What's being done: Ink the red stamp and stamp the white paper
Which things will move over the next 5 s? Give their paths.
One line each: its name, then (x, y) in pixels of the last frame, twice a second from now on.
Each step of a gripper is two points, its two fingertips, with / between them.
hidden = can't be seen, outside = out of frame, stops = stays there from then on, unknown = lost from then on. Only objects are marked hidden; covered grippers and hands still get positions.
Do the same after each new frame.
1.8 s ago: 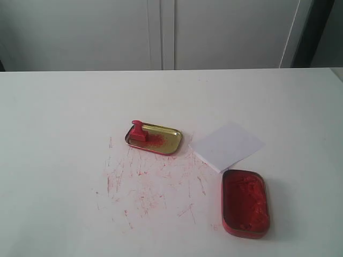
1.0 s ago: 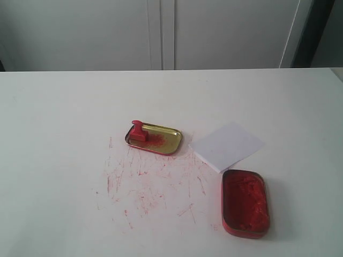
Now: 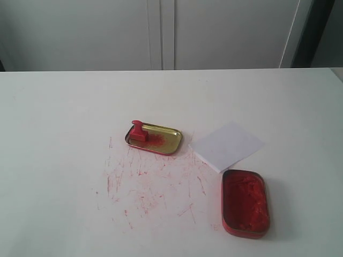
robot's right gripper: outside outside outside outside (341, 105)/(341, 105) (315, 105)/(315, 105) (285, 106)/(285, 106) (226, 104)/(226, 104) (169, 108)/(169, 108) (137, 112)/(137, 112) (126, 120)/(134, 109)

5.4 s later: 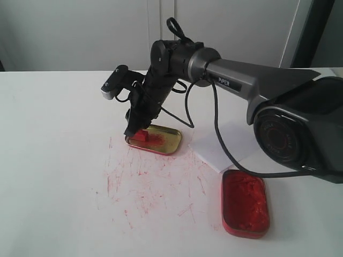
red stamp: (138, 132) (138, 132) (139, 132) (140, 132) (140, 130) (140, 125) (149, 117) (161, 113) (193, 126) (231, 145) (239, 172)
robot's right gripper: (131, 132)/(138, 120) (133, 132)/(140, 121) (134, 136)/(140, 125) (135, 134)/(139, 128) (136, 132)/(139, 129) (134, 121)/(138, 118) (147, 122)/(151, 120) (156, 113)/(161, 110) (183, 117)/(188, 115) (228, 143)/(234, 141) (239, 174)/(246, 172)

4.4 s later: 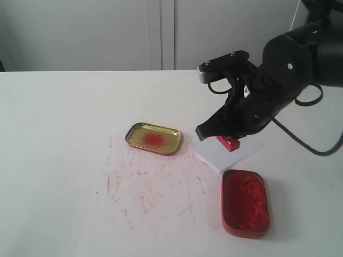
red stamp: (229, 140) (237, 167) (242, 185) (243, 191) (243, 196) (242, 199) (241, 197) (240, 196) (242, 197) (244, 197) (244, 194)
robot's right gripper: (223, 136)/(229, 133) (238, 170)/(245, 168) (235, 180)/(242, 179) (239, 176)/(246, 176) (237, 189)/(244, 189) (236, 199)/(243, 198) (234, 198)/(241, 197) (234, 199)/(241, 198) (231, 198)/(238, 197) (237, 194)/(244, 194) (235, 187)/(243, 187)

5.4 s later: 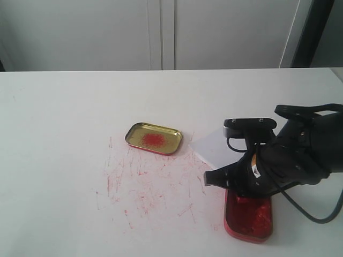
red stamp: (244, 194) (245, 195) (242, 193) (244, 190) (243, 191) (245, 189) (235, 190) (234, 189) (232, 189) (228, 184) (228, 187)
red ink paste tin: (249, 207) (250, 209) (246, 208) (248, 206) (247, 207) (248, 204) (241, 206) (239, 206) (238, 206) (233, 201) (234, 204)
robot's right gripper: (236, 190)/(243, 190) (237, 193)/(244, 193) (234, 191)/(241, 191) (236, 188)/(243, 189) (235, 190)/(241, 191) (237, 186)/(243, 187) (228, 190)/(234, 191) (228, 189)/(234, 190) (227, 189)/(232, 190) (223, 185)/(228, 186) (223, 186)/(228, 187)

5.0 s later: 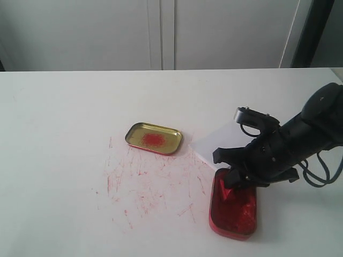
red stamp: (228, 187) (227, 184) (225, 183) (227, 183) (233, 171) (234, 139) (236, 126) (224, 126) (225, 131) (225, 135) (226, 140)
robot's right gripper: (223, 186)/(228, 187) (222, 183)/(227, 184) (222, 183)/(227, 184) (222, 182)/(227, 182) (229, 166)/(234, 166) (229, 137)/(234, 136) (231, 124)/(236, 123) (220, 125)/(224, 124) (221, 133)/(226, 132) (221, 147)/(225, 146) (221, 147)/(225, 146)

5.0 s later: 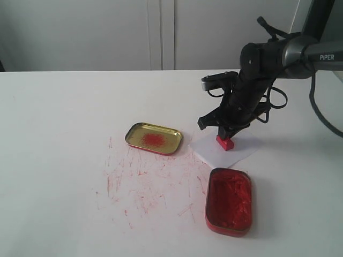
red stamp: (226, 140) (225, 140) (222, 137) (217, 134) (199, 146) (181, 157) (161, 170) (141, 192) (133, 198) (134, 199) (141, 196)
robot's right gripper: (221, 147)/(225, 146) (219, 141)/(223, 140) (217, 132)/(222, 132) (215, 131)/(220, 130) (205, 133)/(209, 133) (183, 149)/(187, 151) (156, 166)/(160, 167) (135, 188)/(140, 188) (126, 192)/(131, 192) (126, 193)/(135, 193) (149, 169)/(160, 171)

